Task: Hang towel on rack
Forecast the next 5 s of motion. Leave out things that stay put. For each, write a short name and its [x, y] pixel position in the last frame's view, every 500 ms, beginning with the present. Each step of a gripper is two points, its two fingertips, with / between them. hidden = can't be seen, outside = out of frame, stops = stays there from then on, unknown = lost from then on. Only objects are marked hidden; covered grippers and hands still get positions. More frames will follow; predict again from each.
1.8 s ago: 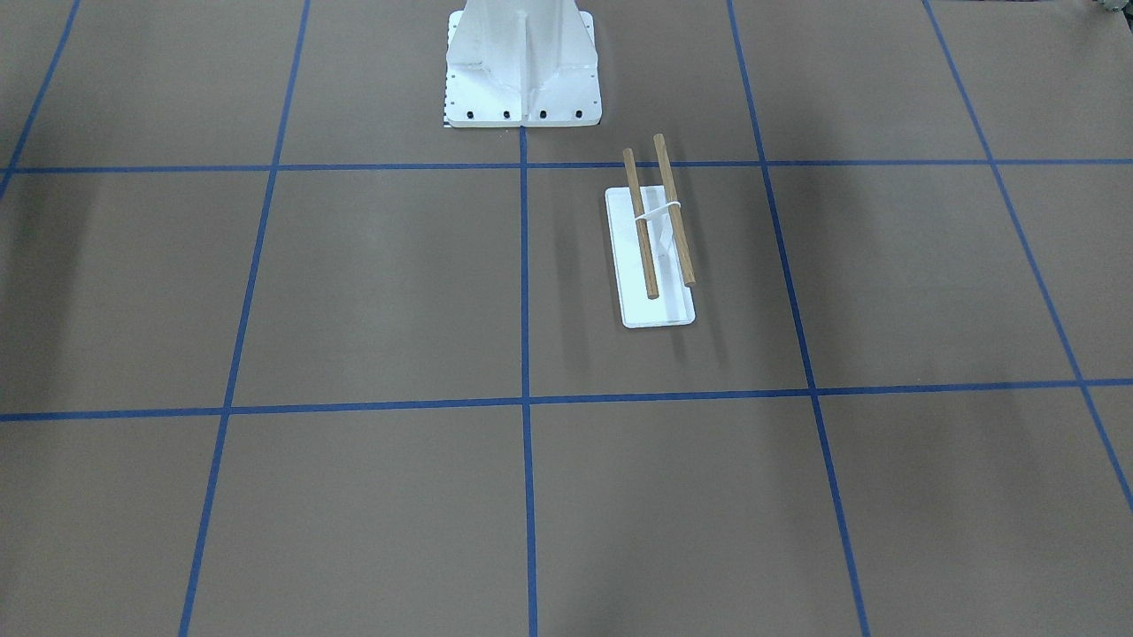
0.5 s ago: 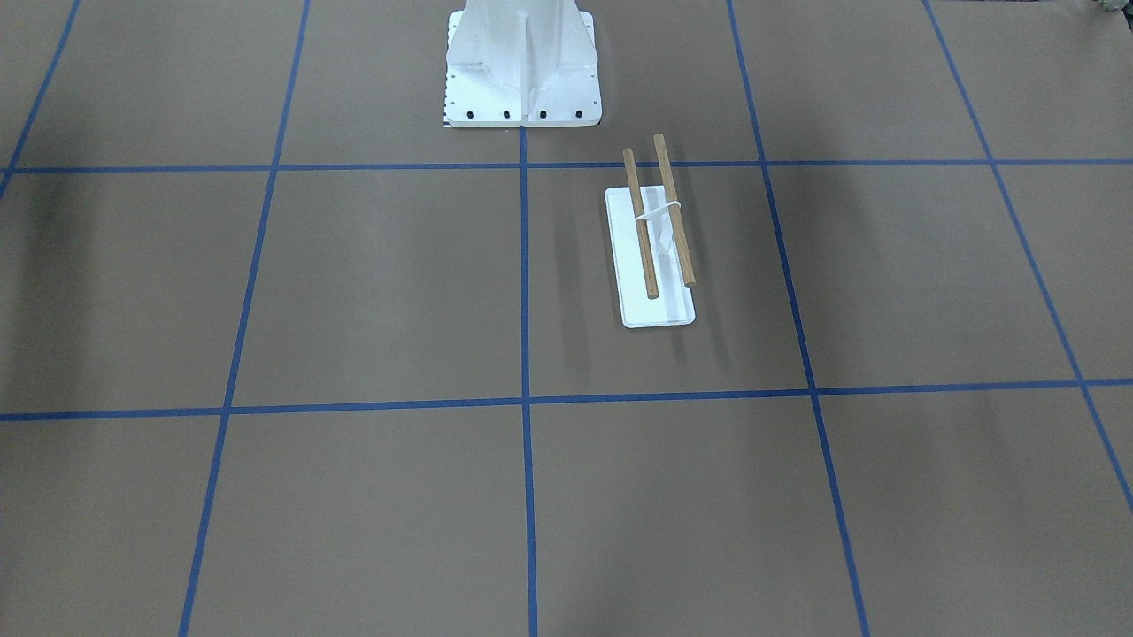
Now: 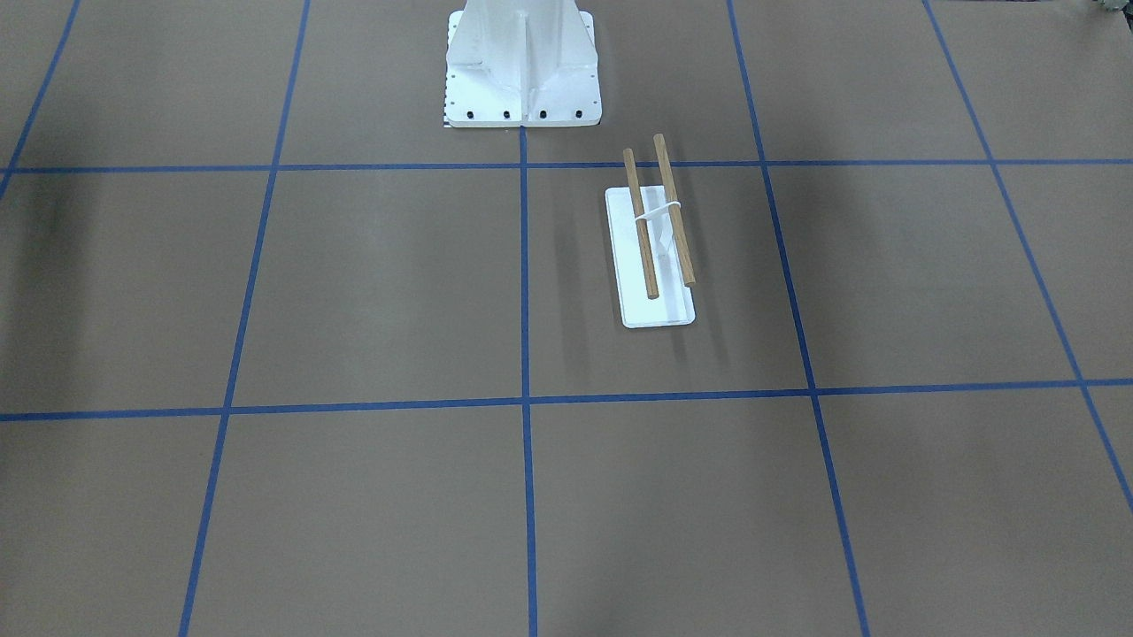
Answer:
robot's right gripper: outside outside outside outside outside outside outside outside outside outside [25, 321]/[22, 322]

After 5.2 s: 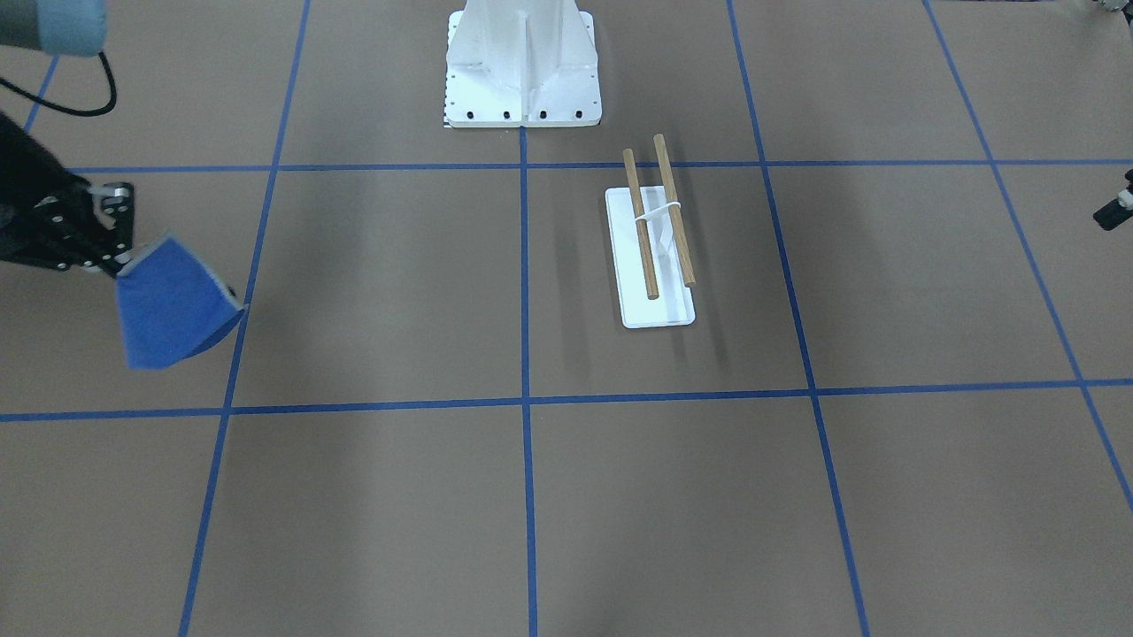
blue towel: [173, 306] [291, 244] [380, 207] [417, 218] [454, 228] [480, 237] [485, 240] [487, 242] [485, 241] stops
robot's left gripper: outside/[1098, 226] [1028, 251]/[985, 234] [817, 259]/[774, 239] [623, 215]/[591, 227] [559, 202]/[534, 229] [551, 206]/[528, 237] [535, 216]/[516, 248] [525, 232]/[516, 248] [529, 232]/[519, 250] [534, 233]/[521, 256] [535, 241]/[522, 264]
robot's right gripper: [143, 273]/[139, 274] [307, 190]/[305, 191] [385, 151]/[382, 152] [429, 138]/[426, 139] [456, 173]/[454, 174] [469, 201]/[466, 203] [479, 205]/[476, 207] [482, 205]/[479, 207] [480, 205]/[477, 206] [480, 199]/[477, 200] [480, 193]/[477, 195]

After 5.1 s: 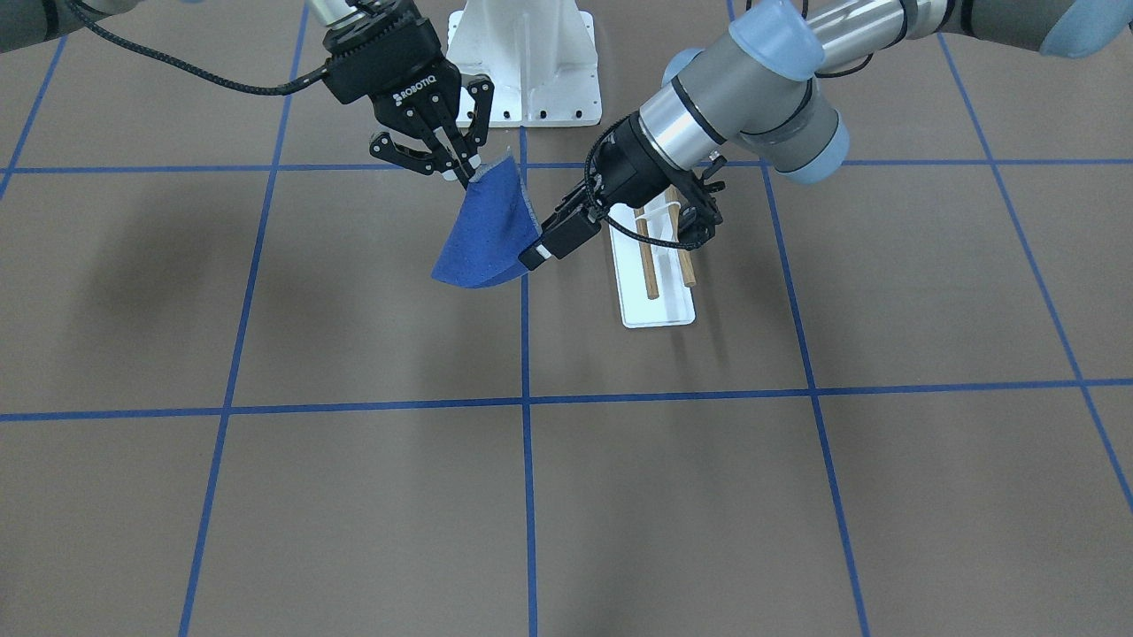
blue towel: [485, 232] [482, 232] [480, 233] [484, 240] [506, 266] [528, 292] [534, 275] [534, 246] [562, 241] [606, 250] [651, 254]
robot's left gripper: [535, 242]/[522, 264] [529, 244]/[520, 259] [526, 245]/[519, 257] [522, 250]/[522, 251] [520, 246]/[520, 246] [517, 239]/[517, 239] [512, 222]/[512, 222] [547, 190]/[547, 191] [595, 188]/[595, 188] [656, 202]/[656, 203] [723, 223]/[723, 223]
robot's right gripper: [480, 193]/[477, 194] [477, 195]/[474, 196] [476, 196]/[473, 197] [475, 197]/[472, 198] [475, 199]/[463, 205] [476, 193]/[415, 223] [430, 218]/[354, 246] [354, 288]/[272, 308] [212, 363]/[121, 384] [117, 393]/[19, 420] [111, 395]/[12, 422]

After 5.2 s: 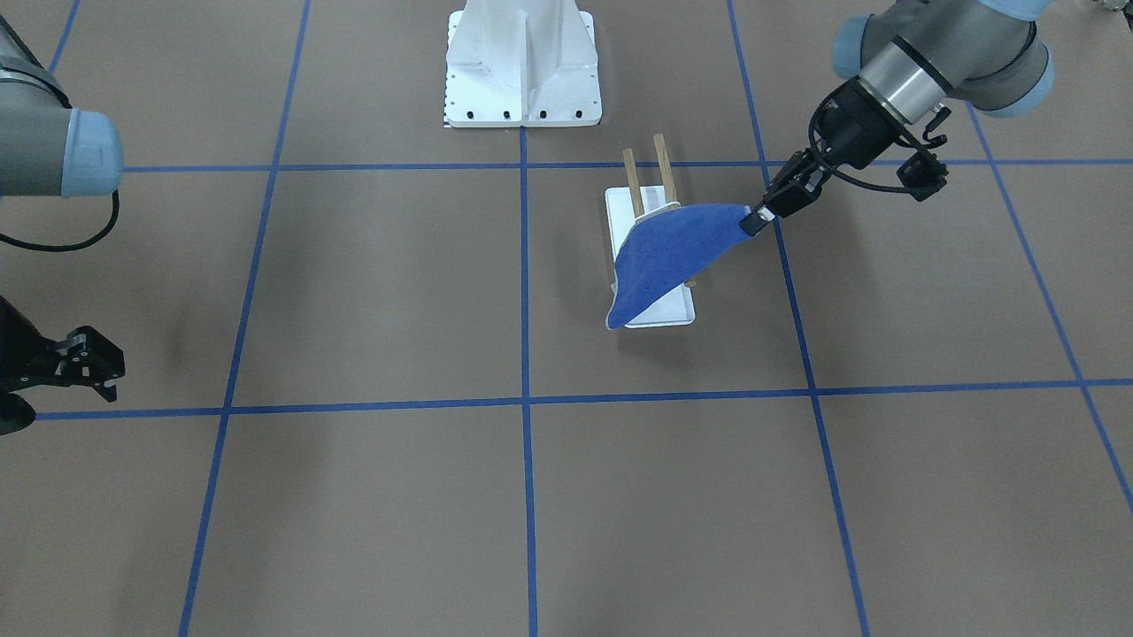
robot's left gripper: [744, 233]/[744, 233] [767, 264]/[767, 264] [773, 271]/[766, 282] [818, 276]/[792, 293] [960, 317]/[903, 323] [1131, 309]/[1050, 306] outside/[1118, 236] outside outside stops
robot's right gripper: [109, 395]/[11, 422] [78, 404]/outside outside outside outside outside outside outside stops

